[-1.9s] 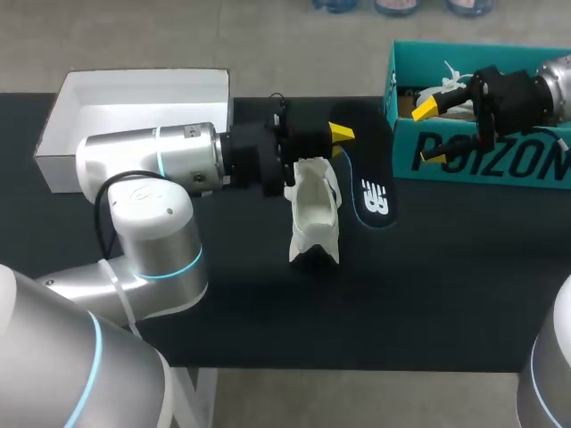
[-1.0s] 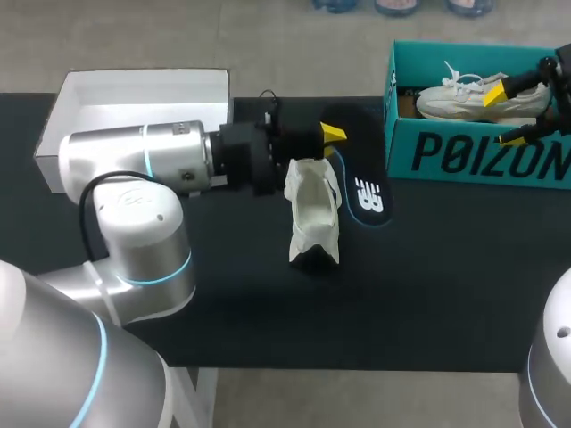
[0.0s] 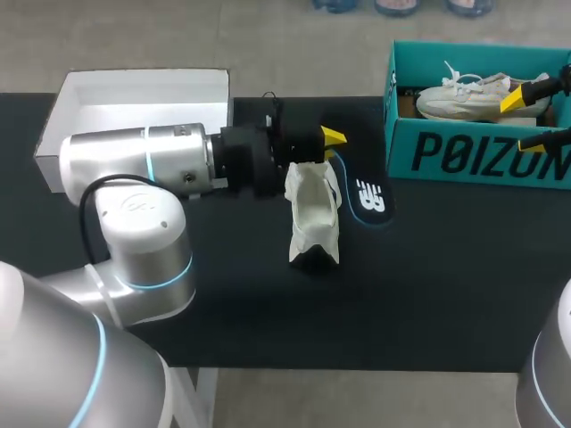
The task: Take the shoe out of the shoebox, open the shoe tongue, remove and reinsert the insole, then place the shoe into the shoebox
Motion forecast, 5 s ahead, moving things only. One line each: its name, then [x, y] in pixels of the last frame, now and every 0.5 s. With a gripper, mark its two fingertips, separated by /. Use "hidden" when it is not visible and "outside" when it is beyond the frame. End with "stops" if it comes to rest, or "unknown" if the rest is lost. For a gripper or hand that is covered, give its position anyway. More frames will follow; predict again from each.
black insole with blue edge: [360, 167] [344, 207] [320, 215] [316, 213] [319, 211] [320, 226] [316, 226] [312, 221] [312, 220] [313, 219] [313, 215]
robot's left gripper: [345, 143]/[345, 144] [327, 189]/[327, 191] [303, 192]/[303, 193] [309, 198]/[308, 200] [310, 196]/[310, 197] [310, 212]/[309, 214] [307, 211]/[306, 213] [302, 214]/[301, 215] [306, 208]/[306, 209] [314, 198]/[303, 222] [305, 213]/[304, 213]

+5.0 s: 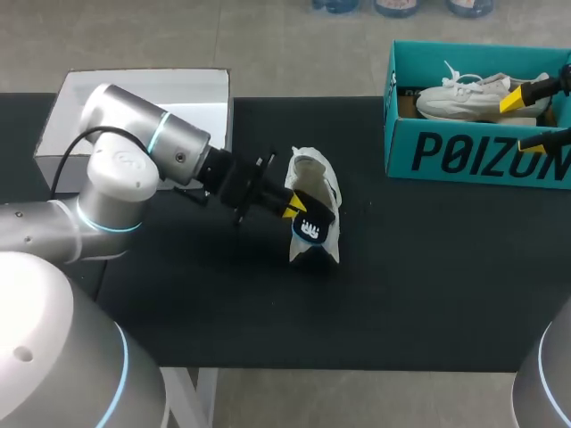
black insole with blue edge: [313, 215] [314, 212] [314, 208] [312, 203] [314, 197] [315, 197] [314, 195] [314, 193] [314, 195] [315, 197] [314, 200]
robot's left gripper: [305, 213]/[304, 213] [304, 203]/[304, 204] [314, 200]/[307, 214] [305, 217]/[304, 217] [315, 204]/[312, 208] [313, 211]/[312, 213] [310, 208]/[310, 209] [317, 200]/[312, 211] [308, 216]/[308, 216] [313, 210]/[309, 217] [304, 199]/[291, 212]

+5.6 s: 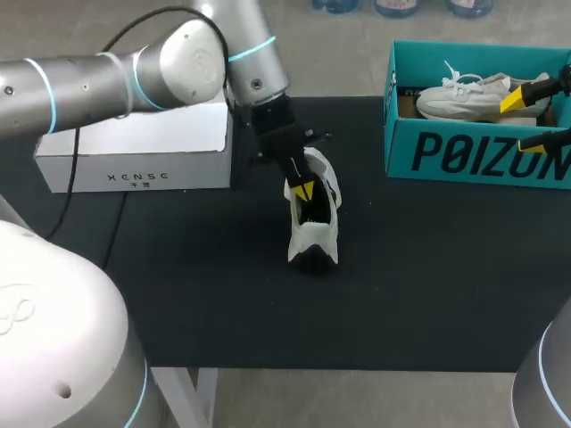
robot's left gripper: [309, 199]/[309, 199] [311, 199]/[311, 199] [320, 210]/[320, 210] [308, 229]/[308, 229] [311, 235]/[311, 235] [318, 229]/[318, 229] [315, 235]/[315, 235] [312, 203]/[312, 203] [317, 203]/[312, 204] [332, 198]/[296, 204] [336, 182]/[294, 189]

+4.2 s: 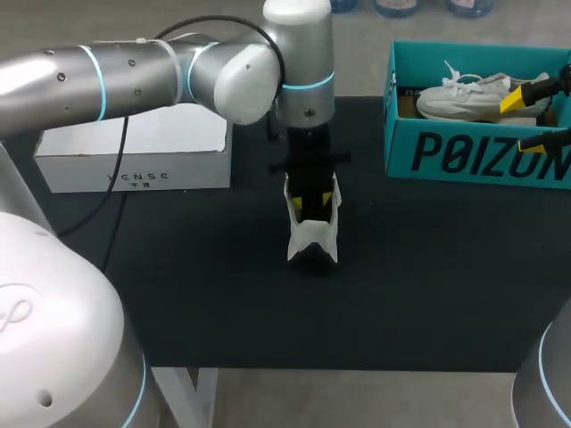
robot's left gripper: [321, 203]/[304, 206] [338, 195]/[296, 201] [329, 164]/[292, 172] [317, 181]/[310, 182] [310, 198]/[310, 198] [308, 196]/[308, 196] [305, 198]/[305, 198] [304, 197]/[304, 197] [304, 197]/[304, 197] [311, 199]/[311, 199] [319, 209]/[317, 217]

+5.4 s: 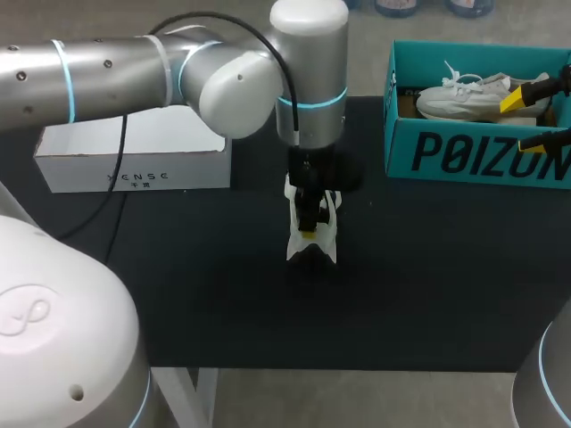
white sneaker: [312, 210] [312, 210] [312, 210] [314, 210] [313, 207] [302, 192] [298, 177] [287, 172] [269, 172] [221, 151] [165, 112]
robot's left gripper: [315, 215]/[310, 236] [320, 224]/[316, 246] [319, 234]/[317, 263] [313, 248]/[314, 263] [318, 252]/[317, 257] [264, 228]/[260, 232] [261, 206]/[256, 209] [203, 170]/[196, 171] [193, 172]/[186, 171] [136, 143]/[129, 141] [78, 102]/[71, 101]

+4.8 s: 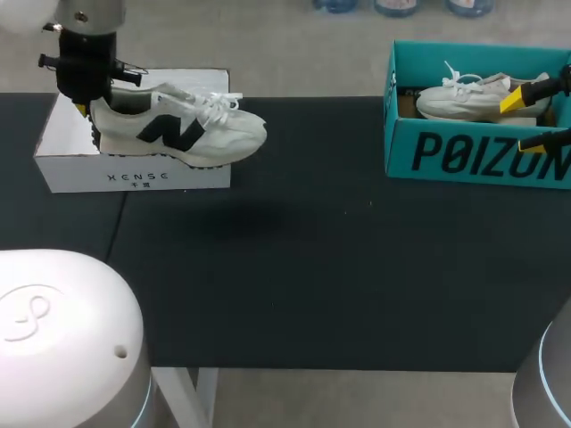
white sneaker: [177, 128] [146, 89] [141, 84] [124, 84] [137, 106] [142, 126] [144, 141] stops
robot's left gripper: [97, 117]/[90, 116] [72, 88]/[65, 88] [69, 86]/[62, 85] [49, 84]/[42, 83] [68, 105]/[62, 105] [77, 130]/[71, 129] [78, 145]/[72, 144] [88, 133]/[58, 133] [92, 98]/[49, 107] [81, 86]/[40, 101] [76, 93]/[36, 110]
robot's right gripper: [500, 111]/[517, 145] [500, 111]/[517, 145] [500, 111]/[517, 145] [500, 111]/[517, 145] [500, 111]/[517, 145] [500, 111]/[517, 145] [500, 111]/[517, 145] [500, 111]/[517, 145] [529, 78]/[560, 100] [524, 71]/[560, 89] [522, 66]/[559, 79]

